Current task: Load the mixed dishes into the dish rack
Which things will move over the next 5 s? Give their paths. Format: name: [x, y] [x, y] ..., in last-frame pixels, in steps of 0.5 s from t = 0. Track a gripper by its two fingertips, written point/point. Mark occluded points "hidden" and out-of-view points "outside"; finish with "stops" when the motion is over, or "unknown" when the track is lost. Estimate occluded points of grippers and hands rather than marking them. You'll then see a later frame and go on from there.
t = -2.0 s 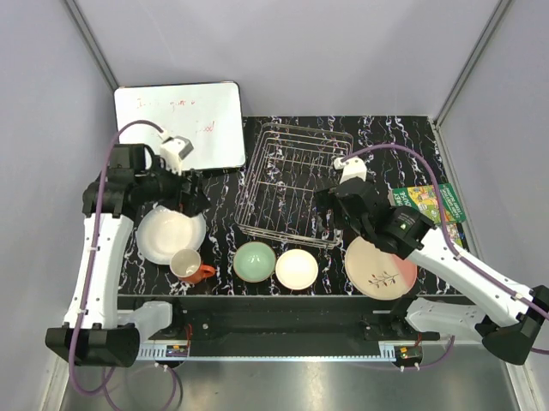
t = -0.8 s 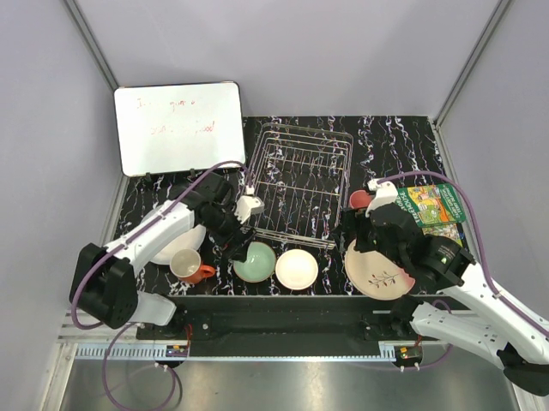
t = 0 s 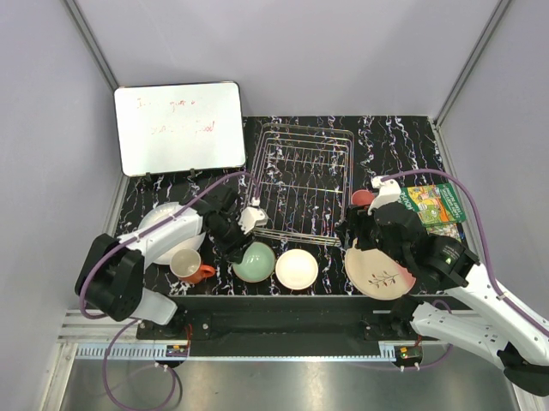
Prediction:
green bowl: [254, 262] [242, 270] [241, 241] [248, 153] [266, 133] [285, 115] [285, 133] [282, 139] hidden [280, 144] [280, 144]
robot's left gripper: [235, 249]/[241, 261] [233, 255]/[233, 255] [232, 224]/[232, 224] [233, 132]/[233, 132] [276, 109]/[276, 109] [278, 107]/[278, 107] [277, 127]/[277, 127] [276, 133]/[277, 136] [272, 114]/[280, 137] [240, 80]/[260, 105] [205, 117]/[230, 141]
robot's right gripper: [336, 229]/[358, 225] [336, 230]/[355, 226] [338, 235]/[352, 232] [336, 233]/[354, 229] [335, 230]/[354, 226] [336, 228]/[356, 224] [336, 223]/[357, 218] [337, 220]/[359, 215] [330, 232]/[352, 226] [314, 262]/[333, 258] [308, 273]/[324, 272]

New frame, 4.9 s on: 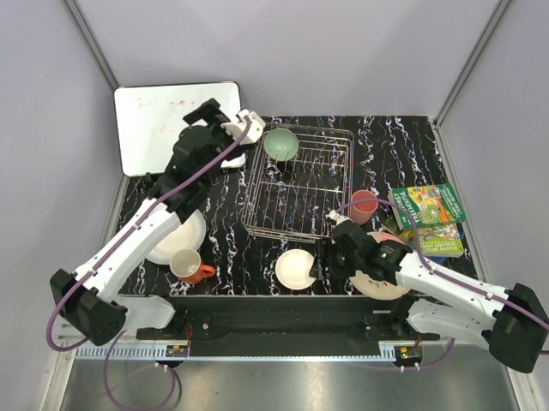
white bowl with orange outside: [297, 269] [297, 269] [295, 270] [302, 257] [311, 169] [327, 122] [331, 121] [327, 127] [325, 137] [324, 142] [324, 145]
robot's left gripper: [207, 104]/[233, 129] [201, 128]/[226, 152] [201, 130]/[226, 154] [200, 129]/[226, 154] [201, 132]/[226, 155] [198, 135]/[225, 158] [199, 142]/[225, 164] [196, 143]/[221, 164] [195, 142]/[220, 163] [195, 141]/[220, 162] [173, 132]/[202, 150]
robot's right gripper: [311, 274]/[328, 273] [304, 270]/[316, 269] [307, 274]/[313, 273] [313, 261]/[314, 261] [333, 158]/[334, 157] [345, 115]/[346, 114] [343, 114]/[344, 113] [339, 120]/[340, 119] [339, 129]/[339, 128] [332, 139]/[347, 129] [325, 111]/[349, 103]

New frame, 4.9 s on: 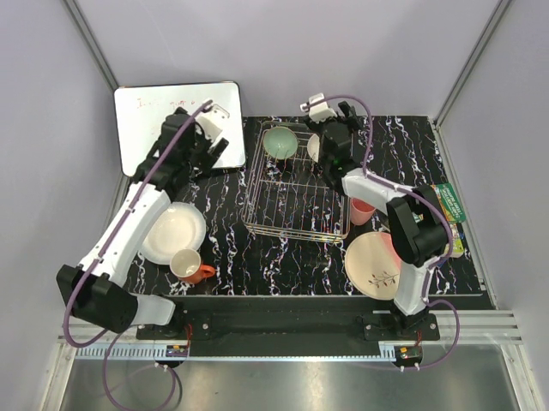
green bowl: [280, 143] [280, 143] [280, 143] [280, 143] [280, 143] [280, 143] [286, 142] [292, 142] stops
robot's left gripper: [178, 132]/[206, 151] [180, 151]/[207, 167] [208, 164]/[233, 179] [218, 163]/[243, 177] [224, 167]/[248, 180] [225, 166]/[249, 179] [228, 166]/[252, 179] [226, 168]/[250, 182] [214, 158]/[239, 172] [141, 183]/[171, 192] [128, 225]/[155, 226]
robot's right gripper: [329, 116]/[352, 107] [293, 109]/[315, 100] [288, 122]/[307, 112] [290, 126]/[309, 117] [282, 139]/[302, 128] [284, 138]/[303, 128] [303, 135]/[322, 126] [312, 138]/[331, 128] [309, 131]/[330, 120] [317, 109]/[345, 100] [314, 133]/[340, 123]

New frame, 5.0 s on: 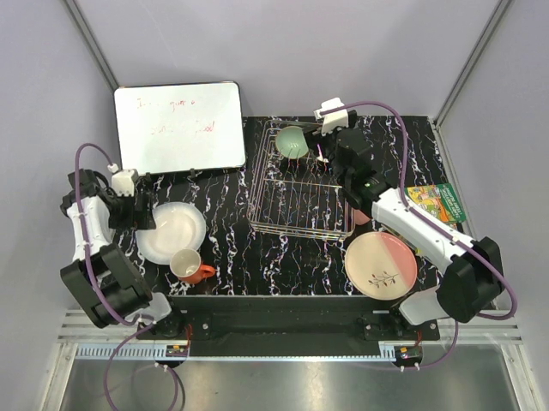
white plate: [171, 233] [176, 236] [181, 239] [187, 235] [194, 220] [201, 204] [209, 188] [214, 178] [220, 157] [230, 139] [246, 134]
orange mug: [190, 266] [192, 272] [193, 279] [193, 284] [192, 288] stops
robot's left gripper: [128, 225]/[155, 226] [134, 241]/[157, 240] [147, 243]/[161, 243] [165, 241]/[167, 241] [168, 213]/[170, 213] [196, 158]/[196, 158] [202, 159]/[202, 159] [209, 157]/[209, 157] [212, 122]/[212, 122] [232, 116]/[232, 116] [247, 107]/[247, 107]
robot's right gripper: [314, 133]/[340, 123] [318, 134]/[344, 124] [320, 141]/[345, 131] [324, 141]/[350, 131] [324, 150]/[349, 141] [325, 152]/[349, 143] [326, 152]/[350, 144] [328, 153]/[351, 145] [328, 155]/[352, 147] [335, 156]/[359, 150] [339, 160]/[363, 155]

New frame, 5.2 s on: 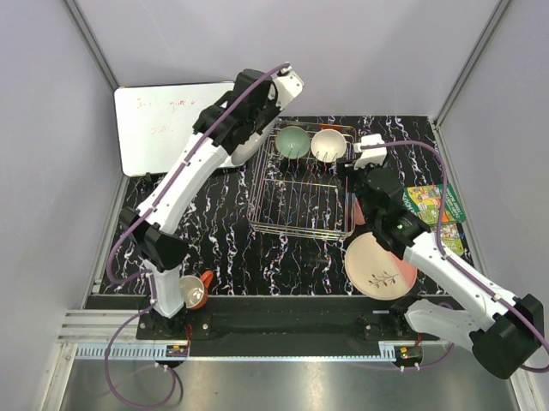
white plate: [254, 134] [265, 137] [269, 136] [272, 133] [270, 124] [270, 123] [273, 125] [276, 133] stops
robot's left gripper: [259, 111]/[259, 111] [273, 115]/[273, 115] [270, 108]/[270, 108] [275, 118]/[275, 118] [279, 103]/[279, 103] [282, 102]/[282, 102] [284, 104]/[284, 104] [285, 115]/[285, 115] stops
robot's right gripper: [341, 163]/[366, 158] [346, 165]/[371, 162] [345, 168]/[369, 165] [343, 169]/[367, 165] [341, 170]/[364, 166] [341, 171]/[365, 167] [340, 171]/[364, 167] [340, 171]/[364, 167] [340, 172]/[363, 168] stops

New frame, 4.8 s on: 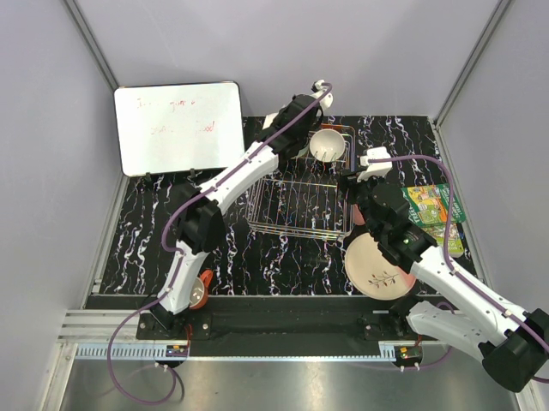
green bowl: [292, 142] [292, 142] [290, 141] hidden hidden hidden hidden hidden [280, 143] stops
white bowl with orange outside: [327, 145] [327, 145] [325, 144] [318, 146] stops
white plate: [275, 134] [273, 134] [273, 135] [269, 141] [266, 141] [266, 141] [264, 143] stops
wire dish rack: [302, 179] [302, 179] [300, 178] [290, 179] stops
robot's left gripper: [281, 112]/[281, 112] [280, 112]/[280, 112] [279, 112]/[279, 112] [286, 129]/[286, 129] [284, 126]/[284, 126] [281, 121]/[281, 121] [278, 128]/[278, 128] [269, 116]/[291, 135] [217, 113]/[247, 132] [188, 179]/[212, 196] [200, 187]/[221, 205]
robot's right gripper: [338, 173]/[360, 169] [336, 173]/[358, 169] [336, 174]/[357, 170] [335, 174]/[357, 170] [335, 175]/[356, 171] [334, 175]/[355, 171] [333, 175]/[354, 171] [332, 175]/[356, 171] [355, 186]/[379, 188] [359, 234]/[383, 244] [354, 240]/[378, 249]

